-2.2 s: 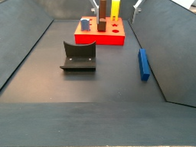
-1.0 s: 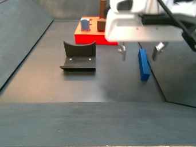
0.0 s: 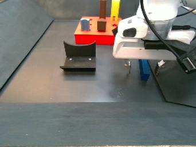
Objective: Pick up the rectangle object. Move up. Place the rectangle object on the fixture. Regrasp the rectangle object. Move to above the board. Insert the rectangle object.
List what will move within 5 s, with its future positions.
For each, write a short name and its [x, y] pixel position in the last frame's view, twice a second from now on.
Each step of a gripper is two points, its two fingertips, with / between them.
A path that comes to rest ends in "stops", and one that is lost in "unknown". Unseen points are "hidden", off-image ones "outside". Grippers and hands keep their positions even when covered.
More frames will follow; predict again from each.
blue rectangular block: [144, 64] [144, 64] [143, 64] [143, 64] [144, 61] [147, 50] [151, 38] [152, 27] [143, 24] [127, 28] [113, 29]
gripper: [130, 72]/[154, 73] [130, 72]/[154, 73] [137, 73]/[147, 73] [138, 72]/[149, 73] [139, 69]/[150, 70] [142, 59]/[154, 59] [145, 47]/[158, 47] [151, 31]/[165, 32] [138, 32]/[150, 32] [122, 35]/[134, 35] [108, 37]/[119, 37]

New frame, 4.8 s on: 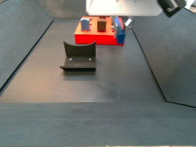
blue rectangular block: [118, 29] [106, 26] [96, 16] [87, 14] [81, 16] [79, 29] hidden hidden [80, 46] stops
gripper: [115, 36]/[126, 36] [99, 32]/[111, 32] [90, 21]/[103, 21] [81, 19]/[94, 19] [73, 19]/[85, 19] [74, 34]/[85, 34] [75, 52]/[85, 51] [74, 58]/[84, 58] [66, 52]/[89, 52] [63, 36]/[88, 36] [60, 14]/[86, 12]

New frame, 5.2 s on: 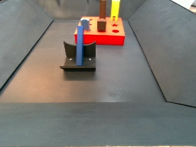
blue rectangular block: [80, 46] [80, 46] [80, 46] [80, 46] [80, 46] [80, 46] [80, 46] [80, 46] [80, 46] [80, 38] [81, 26]
gripper: [60, 3]/[86, 1] outside outside outside outside outside outside [66, 19]/[90, 17] [68, 33]/[90, 32] [75, 33]/[85, 32] [76, 17]/[87, 15]

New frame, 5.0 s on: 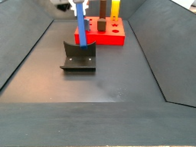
blue rectangular block: [81, 26] hidden hidden hidden hidden hidden hidden hidden hidden [94, 0] [92, 0]
gripper: [76, 17]/[87, 15] outside outside outside outside outside outside outside outside outside outside

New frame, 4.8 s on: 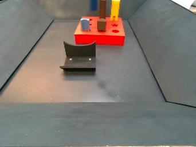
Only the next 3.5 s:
blue rectangular block: [94, 0] [91, 1] [90, 1] [90, 2] [88, 4] [87, 6] [87, 9] [86, 11]
gripper: outside outside outside outside outside outside outside [85, 1]/[85, 3]

